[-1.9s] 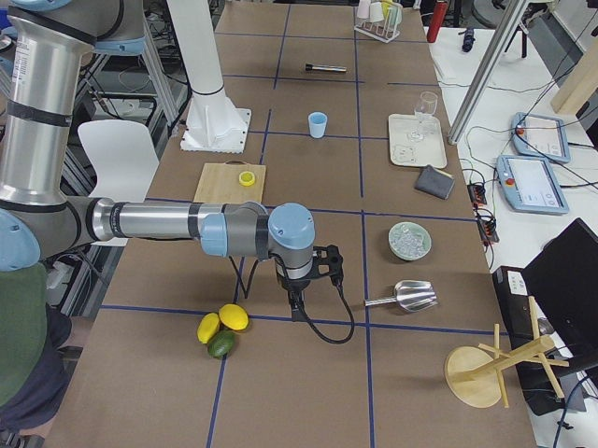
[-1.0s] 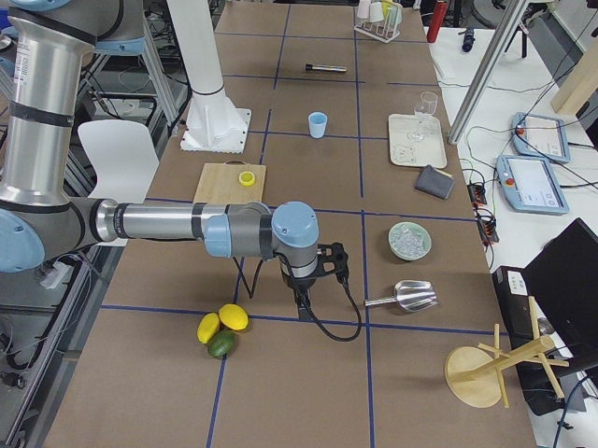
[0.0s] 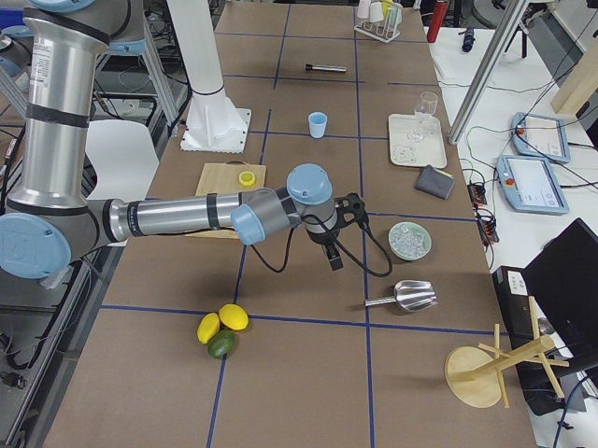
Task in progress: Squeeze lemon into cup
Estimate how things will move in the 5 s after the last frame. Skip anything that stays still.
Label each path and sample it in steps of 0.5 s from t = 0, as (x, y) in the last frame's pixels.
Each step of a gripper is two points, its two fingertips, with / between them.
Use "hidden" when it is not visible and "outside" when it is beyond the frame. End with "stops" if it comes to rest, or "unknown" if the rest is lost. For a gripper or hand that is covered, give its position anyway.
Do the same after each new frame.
robot's right gripper: (325, 237)/(336, 265) (312, 199)/(320, 224) (290, 169)/(292, 191) (267, 160)/(266, 179) (259, 159)/(258, 176) (256, 162)/(256, 179) (253, 166)/(252, 182) (252, 171)/(252, 185) stops

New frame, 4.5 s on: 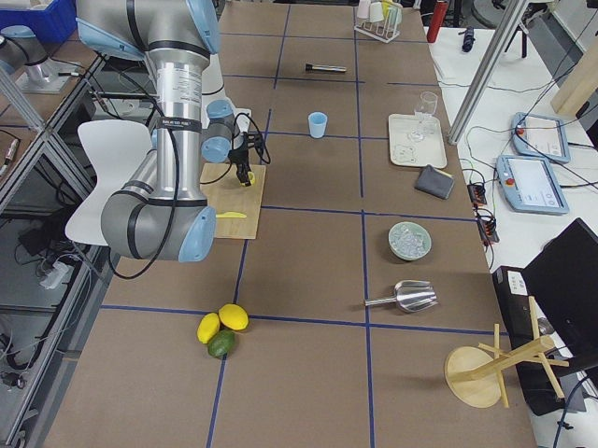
yellow lemon slice: (247, 176) (248, 171) (248, 165) (261, 150) (277, 133) (293, 116) (301, 110) (308, 108) (315, 107) (317, 111) (318, 115)
robot's right gripper: (249, 173)/(248, 186) (249, 171)/(249, 182) (250, 167)/(250, 172) (256, 163)/(256, 167) (265, 147)/(264, 151) (290, 121)/(290, 124) (308, 110)/(307, 113) (313, 111)/(312, 113) (316, 112)/(316, 114) (316, 107)/(315, 117) (317, 104)/(317, 116)

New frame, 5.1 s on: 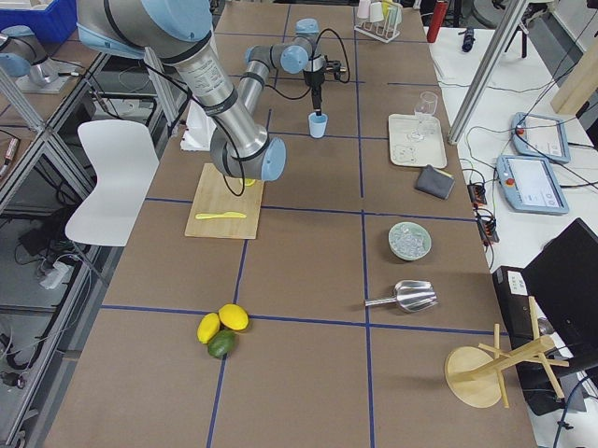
steel muddler with black tip: (326, 68) (326, 68) (326, 68) (326, 68) (326, 68) (326, 68) (326, 68) (326, 68) (327, 66) (330, 63) (345, 54)
robot's left gripper: outside outside outside outside/(347, 0) (350, 26)/(344, 33) (341, 50)/(339, 57) (336, 65)/(335, 71) (333, 69)/(332, 75) (334, 71)/(333, 74) (336, 68)/(335, 71) (354, 58)/(352, 61)
robot's right gripper: (319, 103)/(318, 116) (339, 105)/(341, 119) (369, 136)/(378, 153) (368, 213)/(383, 236) (338, 274)/(346, 305) (328, 282)/(335, 315) (323, 284)/(330, 317) (322, 286)/(328, 319) (321, 287)/(328, 320) stops

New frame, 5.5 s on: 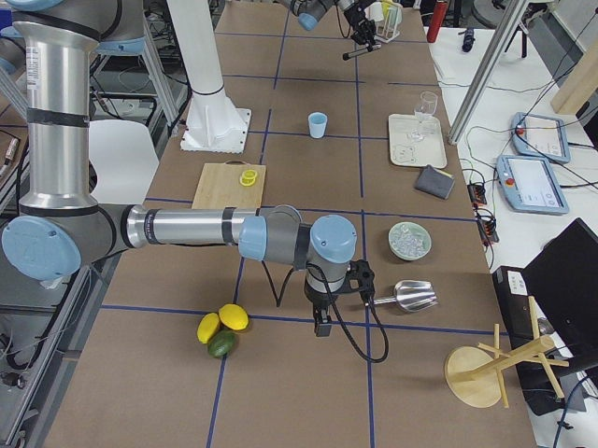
steel muddler with black tip: (361, 52) (353, 57) (345, 62) (339, 73) (332, 85) (328, 93) (329, 92) (332, 90) (349, 79) (358, 71) (354, 63)
robot's left gripper: (370, 52)/(367, 55) (367, 49)/(361, 51) (351, 51)/(345, 52) (341, 68)/(335, 69) (333, 82)/(327, 83) (332, 86)/(326, 87) (329, 95)/(324, 96) (337, 78)/(331, 79) (354, 68)/(348, 70) (370, 69)/(365, 72) (369, 58)/(365, 61)
robot's right gripper: (315, 295)/(319, 329) (312, 298)/(316, 333) (311, 301)/(314, 335) (311, 303)/(314, 338) (313, 303)/(315, 338) (313, 303)/(316, 338) (313, 303)/(316, 338) (312, 304)/(315, 339) stops

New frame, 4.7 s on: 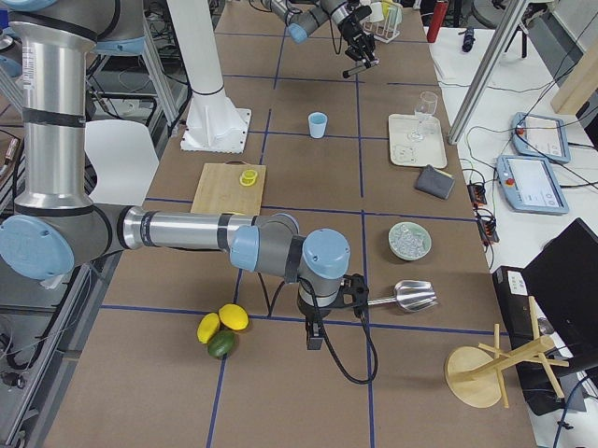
steel muddler with black tip: (360, 68) (351, 61) (343, 54) (337, 55) (333, 63) (331, 66) (328, 68) stops
robot's left gripper: (371, 68)/(366, 71) (367, 54)/(364, 58) (356, 53)/(354, 57) (347, 56)/(346, 60) (343, 64)/(343, 68) (337, 72)/(337, 75) (336, 73)/(336, 77) (335, 71)/(334, 77) (338, 61)/(336, 74) (357, 19)/(351, 31) outside/(339, 6)

